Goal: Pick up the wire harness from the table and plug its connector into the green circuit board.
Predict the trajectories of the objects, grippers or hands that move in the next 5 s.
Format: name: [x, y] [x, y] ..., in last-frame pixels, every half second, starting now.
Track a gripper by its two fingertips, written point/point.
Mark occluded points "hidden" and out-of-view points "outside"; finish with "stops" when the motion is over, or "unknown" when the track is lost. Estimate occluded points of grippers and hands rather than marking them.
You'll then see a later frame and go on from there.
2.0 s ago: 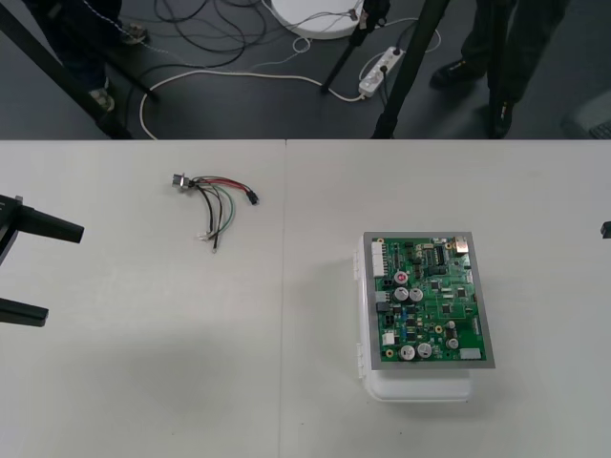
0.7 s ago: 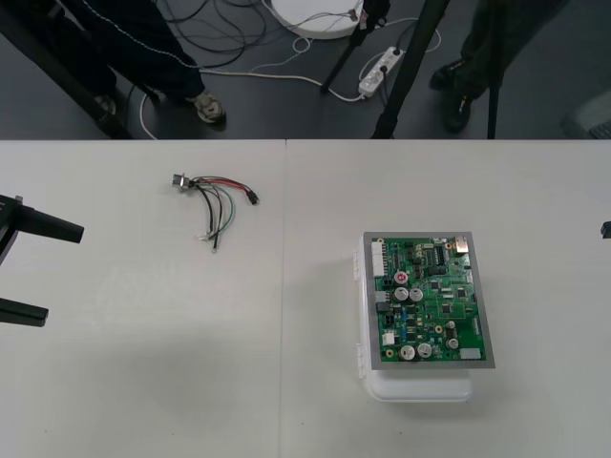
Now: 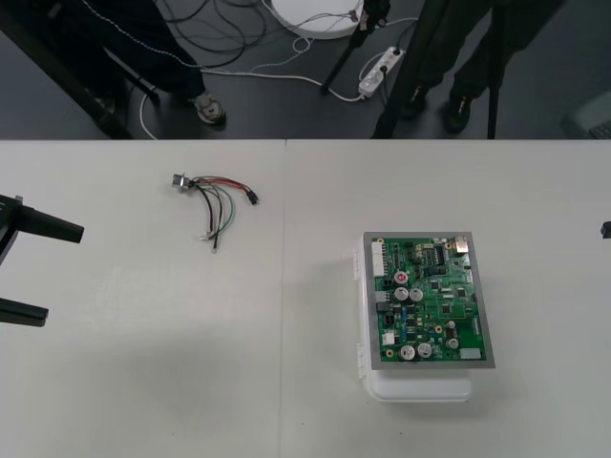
left gripper: [82, 234]/[47, 317] [82, 234]/[47, 317] [82, 234]/[47, 317] [82, 234]/[47, 317] [84, 251]/[50, 332] [91, 260]/[61, 333] [107, 251]/[82, 319] [124, 238]/[105, 302] [158, 203]/[141, 265] [180, 170]/[166, 227] [189, 145]/[176, 197]
right gripper: [601, 230]/[609, 323] [601, 230]/[609, 323] [600, 236]/[609, 329] [596, 252]/[609, 346] [606, 244]/[609, 339] outside outside [559, 260]/[583, 354] [549, 253]/[566, 346] [544, 270]/[567, 364] [545, 263]/[567, 356]

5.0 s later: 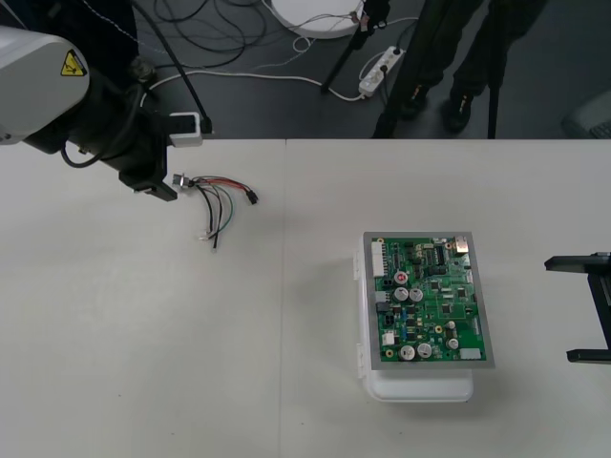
left gripper: [189, 145]/[176, 197] [193, 144]/[180, 191] [195, 146]/[183, 188] [196, 154]/[182, 196] [197, 160]/[183, 202] [197, 165]/[183, 206] [194, 167]/[181, 207] [191, 166]/[179, 206] [192, 166]/[180, 205] [190, 169]/[181, 201] [187, 176]/[182, 193]
right gripper: [545, 263]/[567, 356] [546, 262]/[565, 355] [547, 260]/[564, 354] [547, 259]/[563, 353] [544, 259]/[561, 352] [539, 260]/[557, 353] [536, 260]/[554, 354] [535, 260]/[554, 353] [532, 260]/[550, 352] stops

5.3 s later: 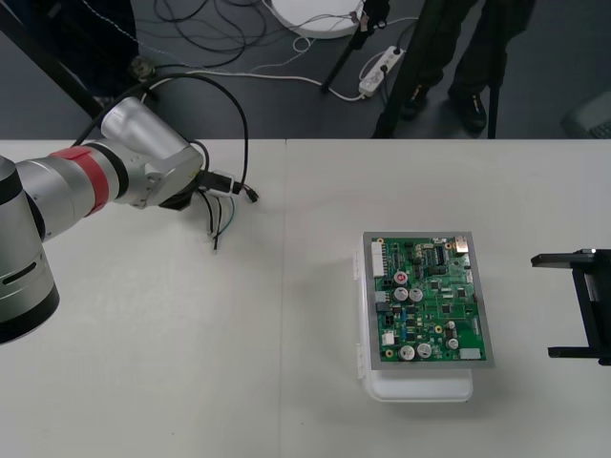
multicolored wire harness: [216, 205] [218, 204] [221, 203] [236, 204] [255, 186] [247, 173] [244, 169] [242, 165] [245, 162] [285, 160] [314, 170]
left gripper: [185, 179]/[182, 188] [188, 179]/[185, 187] [192, 178]/[189, 186] [203, 181]/[201, 190] [227, 168]/[225, 177] [217, 153]/[216, 162] [214, 152]/[214, 161] [211, 152]/[213, 161] [214, 152]/[217, 162] [254, 155]/[258, 165] [283, 166]/[287, 177]

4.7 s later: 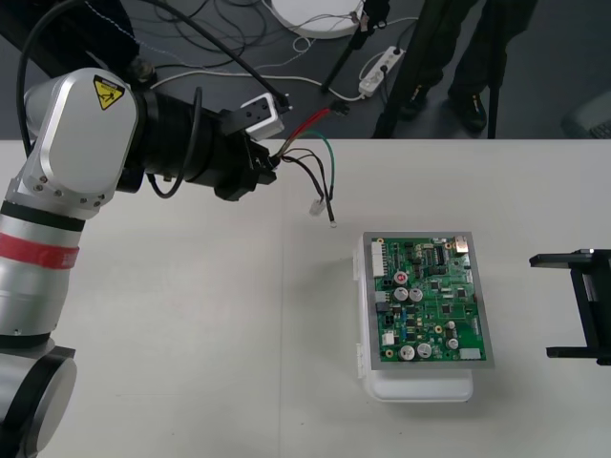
multicolored wire harness: [304, 159] [324, 178] [326, 184] [343, 187] [353, 182] stops
left gripper: [273, 156]/[277, 167] [292, 175]/[296, 186] [294, 175]/[298, 187] [308, 170]/[312, 181] [317, 166]/[320, 177] [317, 166]/[321, 178] stops
right gripper: [530, 260]/[547, 352] [530, 260]/[547, 352] [530, 260]/[547, 352] [530, 260]/[547, 352] [530, 260]/[547, 352] [524, 261]/[543, 353] [516, 263]/[538, 354] [520, 244]/[539, 334] [527, 206]/[532, 285] [511, 180]/[500, 243] [496, 164]/[475, 202]

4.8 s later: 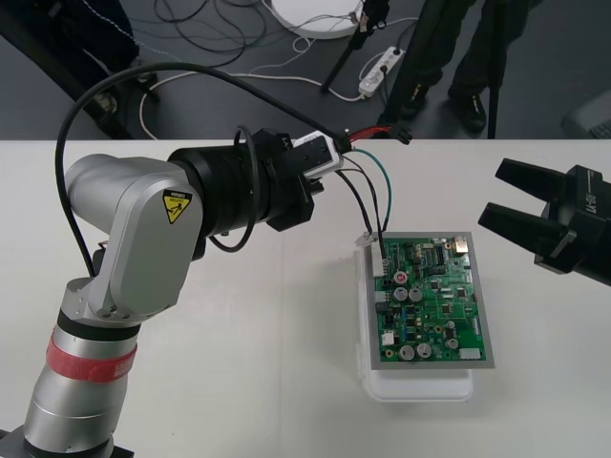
multicolored wire harness: [355, 183] [355, 185] [354, 186] [355, 187] [354, 188] [354, 188] [354, 189] [355, 188] [359, 188] [384, 173] [378, 169]
left gripper: [318, 170]/[322, 182] [317, 171]/[321, 184] [317, 172]/[321, 185] [319, 173]/[322, 186] [318, 175]/[322, 188] [318, 175]/[322, 188] [318, 175]/[322, 188] [319, 175]/[322, 189] [317, 172]/[325, 196] [308, 152]/[333, 216] [314, 149]/[340, 216]
right gripper: [498, 169]/[481, 216] [492, 156]/[465, 182] [481, 143]/[444, 153] [451, 138]/[408, 142] [432, 146]/[385, 145] [417, 146]/[368, 143] [410, 144]/[362, 142] [395, 140]/[380, 140] [391, 138]/[384, 140] [391, 136]/[384, 138] [384, 135]/[377, 136]

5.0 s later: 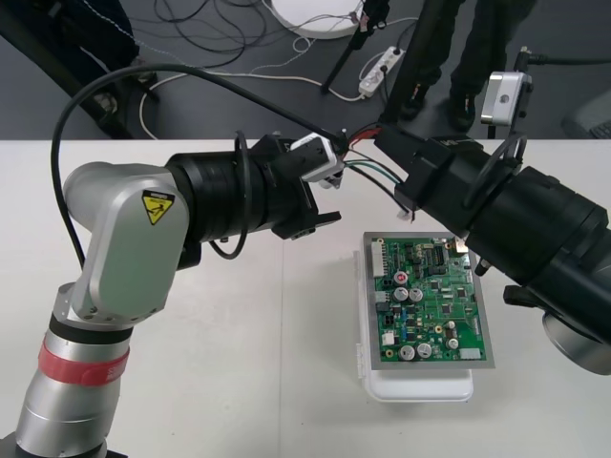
multicolored wire harness: [378, 169] [416, 180] [453, 191] [491, 202] [489, 224] [470, 226] [440, 214] [418, 189] [392, 201] [370, 207] [361, 198]
left gripper: [314, 149]/[340, 216] [298, 146]/[316, 218] [282, 144]/[293, 221] [265, 141]/[269, 224] [299, 141]/[303, 233] [325, 135]/[329, 235] [347, 133]/[352, 239] [355, 131]/[361, 239] [367, 120]/[374, 230] [375, 113]/[383, 223] [375, 113]/[383, 223]
right gripper: [384, 135]/[377, 136] [436, 146]/[433, 145] [489, 158]/[488, 153] [541, 170]/[544, 161] [545, 198]/[546, 189] [528, 201]/[529, 191] [487, 191]/[489, 180] [460, 165]/[462, 156] [425, 174]/[428, 164] [397, 178]/[400, 167] [389, 171]/[392, 159]

